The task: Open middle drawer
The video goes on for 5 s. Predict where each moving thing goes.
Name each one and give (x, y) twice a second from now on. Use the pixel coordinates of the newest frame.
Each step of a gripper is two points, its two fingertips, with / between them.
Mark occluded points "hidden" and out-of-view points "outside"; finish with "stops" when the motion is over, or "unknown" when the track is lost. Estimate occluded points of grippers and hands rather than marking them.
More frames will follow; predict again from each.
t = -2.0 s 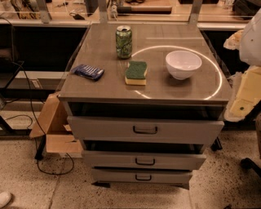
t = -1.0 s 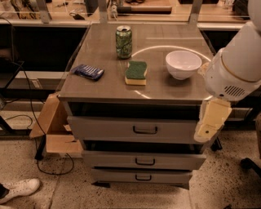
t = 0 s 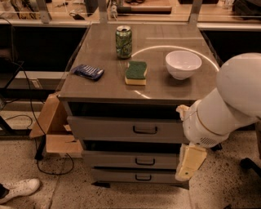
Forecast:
robot gripper: (178, 109)/(179, 178) (177, 114)/(178, 184) (171, 130)/(169, 196) (166, 141)/(162, 205) (166, 144)/(162, 207) (157, 146)/(152, 204) (154, 147)/(148, 203) (150, 153)/(146, 207) (144, 159)/(140, 207) (144, 158)/(140, 207) (142, 156)/(138, 201)

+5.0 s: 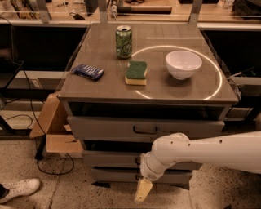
robot gripper: (142, 156)/(138, 201) (142, 156)/(138, 201) (140, 156)/(136, 200) (142, 157)/(138, 200) (146, 159)/(143, 203) (149, 161)/(145, 204) (149, 163)/(145, 206) (152, 166)/(148, 207) (159, 172)/(156, 207) (157, 172)/(154, 207) (150, 170)/(146, 207)

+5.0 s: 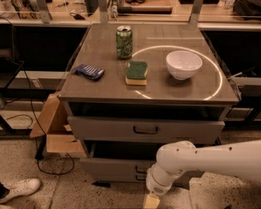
robot gripper: (150, 170)/(146, 207) (144, 168)/(141, 207) (142, 166)/(139, 207) (143, 165)/(140, 207) (145, 166)/(141, 207) (147, 168)/(143, 207) (147, 168)/(144, 207) (146, 169)/(143, 207) (147, 169)/(144, 207) (148, 171)/(145, 207) (150, 173)/(147, 207)

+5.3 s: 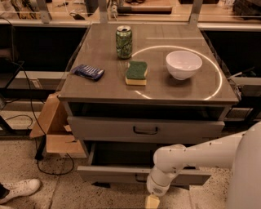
robot gripper: (150, 175)/(148, 207) (150, 176)/(148, 207) (150, 178)/(148, 207) (155, 185)/(153, 207) (161, 194)/(158, 207) (166, 198)/(163, 207) (168, 199)/(166, 207) (161, 190)/(159, 207) (158, 185)/(155, 207) (153, 184)/(149, 207) (147, 184)/(144, 207)

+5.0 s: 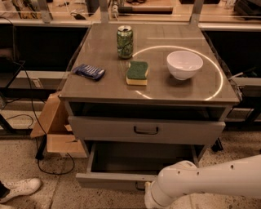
robot gripper: (147, 184)/(144, 207) (146, 183)/(144, 207) (144, 182)/(142, 207) (142, 180)/(141, 207) (144, 181)/(143, 207) (149, 183)/(148, 207) (150, 186)/(149, 207) (148, 187)/(146, 207) (140, 188)/(139, 207) (141, 190)/(139, 207) (142, 192)/(140, 207)

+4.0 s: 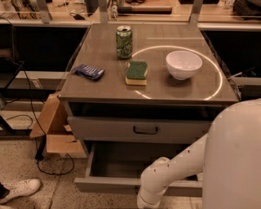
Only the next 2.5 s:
gray drawer with black handle: (144, 170) (145, 171) (145, 172) (145, 172) (144, 174) (144, 175)
robot gripper: (140, 188)/(139, 207) (141, 190)/(139, 207) (142, 192)/(140, 207) (143, 194)/(141, 207) (145, 197)/(142, 207) (147, 200)/(144, 207)

